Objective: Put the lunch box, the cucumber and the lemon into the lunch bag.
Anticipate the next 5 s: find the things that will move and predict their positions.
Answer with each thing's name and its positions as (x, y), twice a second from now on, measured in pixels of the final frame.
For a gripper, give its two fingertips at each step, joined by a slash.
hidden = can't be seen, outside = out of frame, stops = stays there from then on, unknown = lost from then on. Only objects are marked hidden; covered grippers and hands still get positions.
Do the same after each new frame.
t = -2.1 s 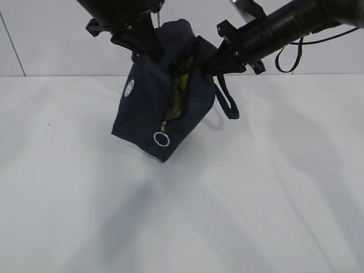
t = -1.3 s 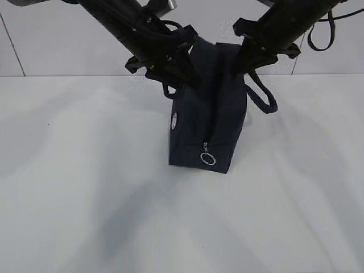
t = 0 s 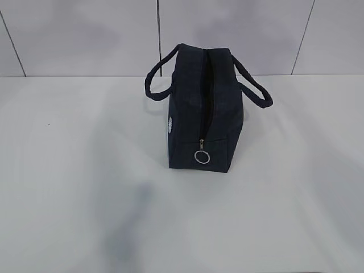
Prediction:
robot's left gripper: outside outside (10, 46)/(32, 50) (8, 58)/(29, 63) (8, 58)/(29, 63) (23, 71)/(44, 76) (27, 64)/(47, 67) (25, 60)/(46, 64) (24, 60)/(44, 64) (28, 62)/(48, 67) (34, 68)/(54, 73)
robot's right gripper: outside outside (290, 137)/(300, 126) (247, 146)/(256, 138) (229, 184)/(238, 160) (213, 175)/(222, 157) (197, 175)/(207, 160) (197, 176)/(206, 160) (198, 177)/(209, 162) (199, 175)/(210, 160) (196, 174)/(204, 160)

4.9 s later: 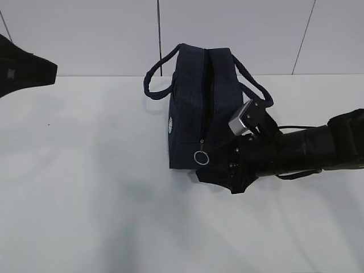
navy lunch bag: (205, 107) (205, 107) (205, 107) (205, 107) (205, 107) (205, 107) (203, 108) (202, 108) (198, 116) (194, 125) (195, 123)
robot's left gripper: (34, 68)/(54, 73) (34, 68)/(54, 73) (34, 68)/(54, 72) (34, 68)/(54, 72) (35, 67)/(53, 71) (35, 66)/(53, 70) (35, 66)/(54, 70) (35, 66)/(54, 70) (35, 66)/(54, 70) (35, 66)/(54, 70) (46, 92)/(65, 96)
robot's right gripper: (198, 175)/(207, 160) (194, 172)/(201, 159) (194, 165)/(202, 153) (194, 167)/(202, 156) (189, 171)/(196, 161) (191, 165)/(194, 160) (195, 164)/(195, 164) (193, 166)/(193, 166) (190, 157)/(190, 157) (196, 127)/(196, 127) (199, 91)/(199, 91)

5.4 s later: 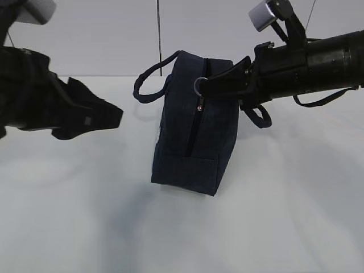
navy lunch bag: (196, 122) (196, 122) (196, 122) (196, 121) (195, 122) (191, 130) (185, 142) (179, 153) (176, 157) (173, 160) (169, 161)
robot's left gripper: (102, 110)/(119, 116) (142, 127)/(164, 137) (148, 122)/(169, 133) (164, 123)/(183, 134) (177, 140)/(178, 141) (177, 147)/(177, 147) (172, 154)/(173, 154) (151, 172)/(151, 172) (144, 180)/(144, 180) (141, 173)/(149, 180) (94, 123)/(114, 134)
robot's right gripper: (200, 90)/(200, 90) (200, 89)/(200, 89) (200, 89)/(200, 89) (200, 89)/(200, 89) (200, 88)/(200, 88) (208, 60)/(208, 60) (206, 51)/(206, 51) (202, 63)/(202, 63) (197, 84)/(197, 84) (191, 84)/(191, 84) (188, 84)/(188, 84)

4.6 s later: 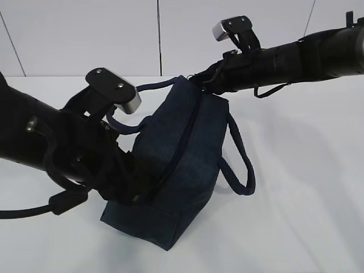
navy lunch bag: (172, 162) (169, 161) (169, 161) (169, 161) (165, 161) (154, 154) (147, 132) (141, 115) (151, 116) (172, 130) (162, 132)
robot's left gripper: (139, 170)/(152, 181) (85, 108)/(104, 117) (106, 46)/(125, 47) (141, 90)/(159, 92) (148, 105)/(165, 106) (154, 101)/(154, 101) (149, 68)/(149, 68) (145, 57)/(145, 57) (148, 54)/(148, 54) (182, 76)/(182, 76) (145, 77)/(157, 76)
robot's right gripper: (190, 84)/(190, 84) (188, 84)/(188, 84) (187, 84)/(187, 84) (186, 84)/(186, 84) (186, 84)/(186, 84) (189, 84)/(189, 84) (202, 81)/(202, 81) (203, 71)/(203, 70) (221, 6)/(234, 8) outside outside

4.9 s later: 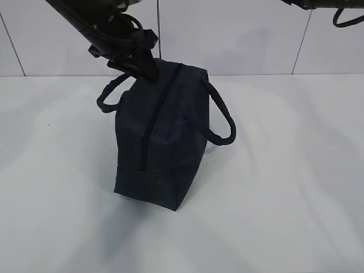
robot's left gripper: (152, 79)/(158, 78) (105, 46)/(125, 42) outside outside stops

